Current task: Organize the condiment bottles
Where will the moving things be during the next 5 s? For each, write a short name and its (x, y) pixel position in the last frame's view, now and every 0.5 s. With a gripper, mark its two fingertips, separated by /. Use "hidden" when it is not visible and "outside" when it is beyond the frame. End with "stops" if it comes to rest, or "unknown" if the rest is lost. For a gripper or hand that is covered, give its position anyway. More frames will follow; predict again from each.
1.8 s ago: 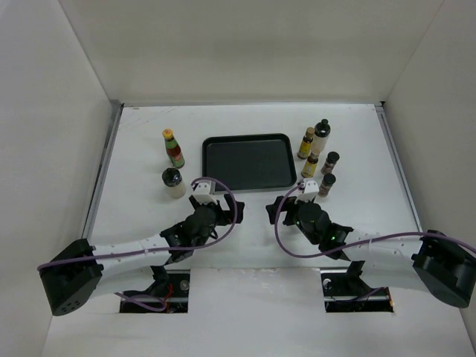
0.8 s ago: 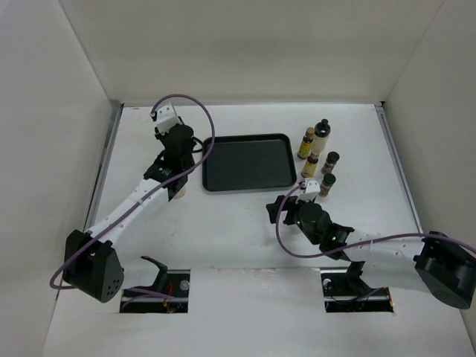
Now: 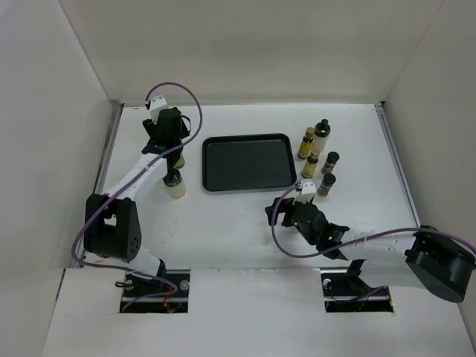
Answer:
red sauce bottle with yellow cap: (173, 149) (173, 149) (191, 138) (216, 136) stops
robot's left gripper: (162, 134)/(177, 127) (163, 135)/(171, 131) (183, 115)/(192, 113) (209, 122)/(218, 121) (208, 115)/(225, 112) (174, 127)/(197, 120) (160, 184)/(184, 177) (163, 182)/(186, 175) (164, 178)/(180, 173) (176, 163)/(194, 158) (206, 163)/(223, 162)

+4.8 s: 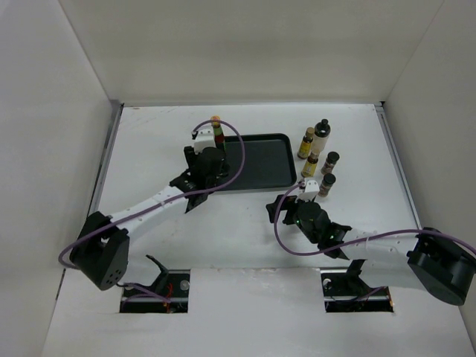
small yellow-label bottle: (306, 143) (306, 143) (306, 143) (306, 143) (306, 143) (306, 143) (306, 141) (253, 124) (237, 137) stops
robot's left gripper: (200, 159)/(218, 157) (209, 166)/(225, 165) (200, 163)/(227, 160) (158, 185)/(181, 172) (163, 192)/(184, 178) (166, 190)/(187, 177) stops
robot's right gripper: (267, 205)/(288, 202) (268, 202)/(289, 199) (272, 194)/(284, 192) (287, 143)/(291, 144) (305, 126)/(325, 129) (303, 128)/(316, 130) (305, 128)/(313, 129) (252, 111)/(260, 110) (233, 128)/(240, 126) (230, 128)/(239, 126) (250, 125)/(268, 123)

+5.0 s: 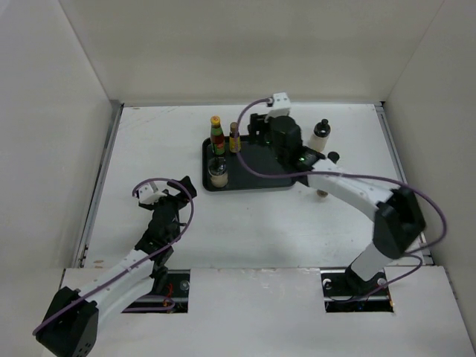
small yellow-label bottle: hidden (310, 164) (311, 164) (284, 150) (250, 133) stops
robot's left gripper: (166, 189)/(186, 176) (168, 190)/(189, 178) (169, 190)/(190, 178) (170, 190)/(191, 178) (170, 191)/(191, 179) (171, 191)/(192, 179) (171, 191)/(192, 179) (172, 192)/(193, 180) stops
robot's right gripper: (250, 125)/(268, 123) (306, 144)/(325, 147) (312, 150)/(320, 151) (275, 121)/(283, 121) (247, 122)/(255, 121) (243, 122)/(257, 120) (301, 137)/(320, 139) (321, 180)/(341, 185) (323, 177)/(334, 180) (297, 141)/(309, 144) (264, 131)/(275, 132)

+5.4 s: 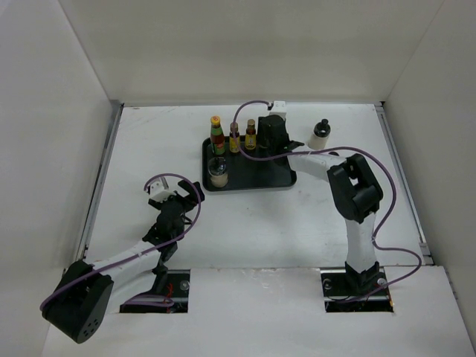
small spice jar with black lid: (330, 162) (330, 162) (330, 162) (330, 162) (330, 162) (298, 137) (283, 136) (279, 138) stops
robot's right gripper: (262, 133)/(272, 133) (260, 136)/(274, 136) (272, 127)/(290, 128) (331, 145)/(351, 152) (329, 152)/(340, 156) (296, 123)/(308, 125) (279, 125)/(290, 127) (275, 130)/(289, 131) (289, 112)/(310, 117) (315, 121)/(336, 128) (314, 131)/(330, 135)

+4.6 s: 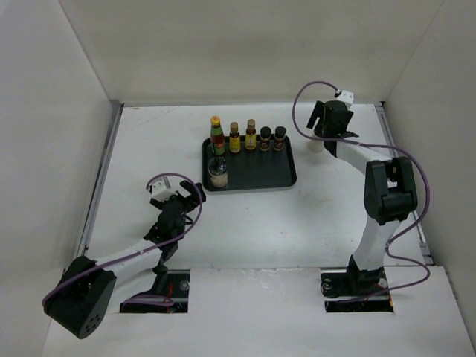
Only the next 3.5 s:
pale shaker bottle with black cap: (320, 136) (320, 136) (305, 140) (283, 160) (284, 167) stops
robot's left gripper: (178, 193)/(199, 183) (177, 193)/(199, 183) (177, 193)/(199, 182) (177, 193)/(198, 182) (177, 192)/(198, 182) (171, 191)/(191, 179) (169, 200)/(189, 186) (165, 200)/(185, 186)
robot's right gripper: (315, 120)/(334, 126) (315, 130)/(330, 135) (301, 134)/(318, 137) (274, 154)/(292, 154) (276, 163)/(299, 163) (314, 158)/(335, 169) (325, 175)/(340, 190) (323, 174)/(337, 189)

